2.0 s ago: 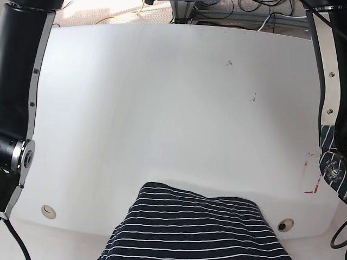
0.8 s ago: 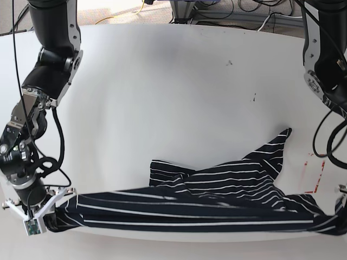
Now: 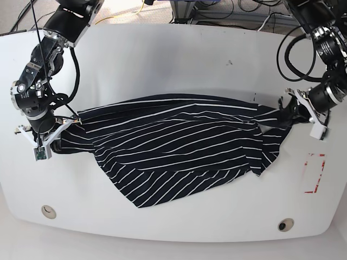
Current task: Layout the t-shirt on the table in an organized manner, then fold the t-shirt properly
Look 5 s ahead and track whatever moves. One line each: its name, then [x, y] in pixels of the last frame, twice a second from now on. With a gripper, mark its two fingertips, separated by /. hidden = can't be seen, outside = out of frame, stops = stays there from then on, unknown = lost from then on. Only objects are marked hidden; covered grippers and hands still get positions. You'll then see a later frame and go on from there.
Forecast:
navy striped t-shirt: [176, 141] [168, 129] [153, 123] [153, 122] [150, 120] [150, 120] [150, 120] [150, 120] [150, 120] [150, 120] [150, 117]
robot's left gripper: [281, 127]/[280, 127] [255, 100]/[254, 99] [219, 80]/[218, 80] [221, 88]/[214, 71] [243, 125]/[234, 108] [290, 162]/[275, 148] [304, 169]/[288, 159] [326, 161]/[310, 155] [325, 163]/[309, 156] [325, 162]/[309, 156] [324, 158]/[308, 152]
robot's right gripper: [58, 150]/[58, 150] [54, 131]/[53, 131] [36, 126]/[36, 126] [50, 130]/[23, 130] [89, 143]/[56, 149] [146, 117]/[115, 130] [196, 70]/[173, 97] [198, 50]/[181, 81] [192, 55]/[177, 86] [191, 57]/[182, 77] [190, 60]/[185, 69]

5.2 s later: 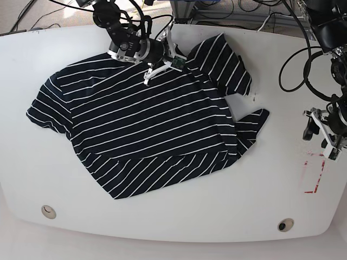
navy striped t-shirt: [150, 115] [148, 115] [148, 115] [148, 115] [147, 115] [144, 116] [148, 124] [150, 148] [166, 186] [220, 206] [274, 204]
robot's left gripper: [320, 151]/[305, 144] [295, 131]/[280, 122] [274, 116]/[261, 109] [262, 118]/[249, 110] [258, 124]/[249, 119] [241, 123]/[241, 123] [280, 142]/[279, 141] [286, 187]/[286, 186] [314, 242]/[313, 242] outside outside
robot's right gripper: [182, 62]/[181, 63] [174, 60]/[173, 62] [174, 60]/[174, 62] [175, 60]/[174, 62] [175, 60]/[174, 62] [172, 62]/[171, 64] [146, 91]/[145, 93] [104, 145]/[102, 146] [69, 200]/[67, 200] [32, 245]/[31, 245] outside

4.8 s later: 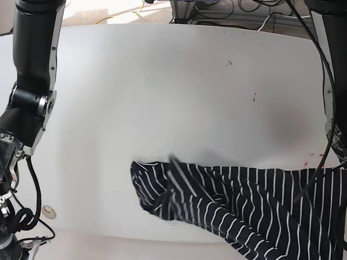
navy striped t-shirt: [260, 209] [296, 198] [300, 192] [300, 186] [298, 173] [298, 171] [290, 176] [258, 179] [207, 173] [157, 164] [155, 158]
robot's left gripper: outside outside outside outside outside outside [281, 207]/[280, 206] [183, 227]/[182, 225] [117, 240]/[117, 238] [71, 251]/[70, 249] outside
robot's right gripper: outside outside [83, 230]/[82, 230] [132, 197]/[131, 198] [147, 177]/[145, 178] [151, 165]/[150, 166] [148, 160]/[147, 161] [113, 144]/[111, 145] [92, 133]/[91, 134] [86, 131]/[85, 132] [86, 137]/[84, 137]

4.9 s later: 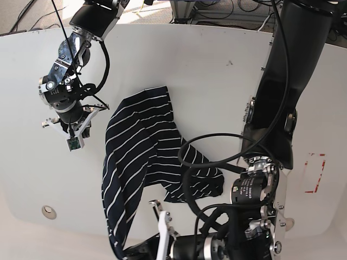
navy striped t-shirt: [150, 157] [176, 162] [195, 153] [209, 143] [229, 134] [237, 130] [239, 129] [239, 129] [239, 129] [238, 129] [235, 131]
robot's left gripper: outside [237, 245]/[237, 243] [290, 192]/[289, 191] [315, 152]/[314, 152] [340, 137]/[339, 136] outside outside outside [346, 129]/[346, 128] stops
robot's right gripper: [85, 136]/[84, 136] [87, 138]/[85, 138] [111, 141]/[105, 143] [145, 148]/[133, 154] [157, 165]/[146, 170] [178, 168]/[168, 171] [168, 170]/[158, 172] [171, 167]/[151, 171] [175, 166]/[156, 166] [181, 166]/[162, 166] [185, 165]/[169, 165]

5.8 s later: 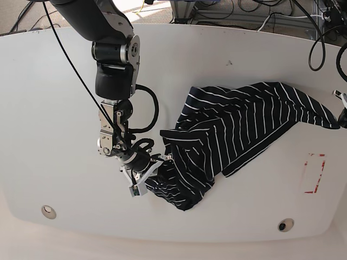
navy striped t-shirt: [230, 134] [216, 143] [210, 143] [214, 129] [217, 160] [192, 211] [160, 246] [168, 232] [180, 222] [176, 237] [163, 243]
robot's left gripper: [340, 129]/[340, 128] [330, 151]/[329, 150] [335, 163]/[334, 162] [339, 171]/[338, 170] [344, 216]/[343, 215] outside outside outside outside outside outside
robot's right gripper: [167, 180]/[166, 180] [133, 190]/[132, 191] [121, 164]/[120, 164] [126, 144]/[125, 144] [93, 181]/[92, 182] [65, 235]/[64, 235] outside [49, 221]/[49, 221] [35, 238]/[34, 238] outside outside

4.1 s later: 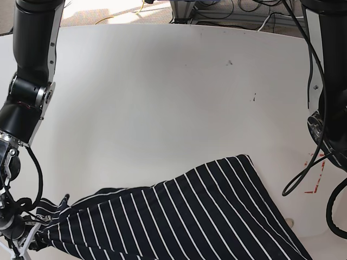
navy striped t-shirt: [184, 222] [173, 241] [160, 243] [183, 226] [190, 168] [193, 127] [194, 114] [196, 111] [201, 109] [207, 109] [210, 108]
robot's right gripper: [33, 246]/[32, 246] outside outside [30, 225]/[29, 225] [71, 145]/[70, 145] [98, 96]/[97, 96] [106, 79]/[100, 81] [112, 67]/[96, 71] [70, 91]/[54, 92] [69, 102]/[55, 102] [82, 93]/[69, 93]

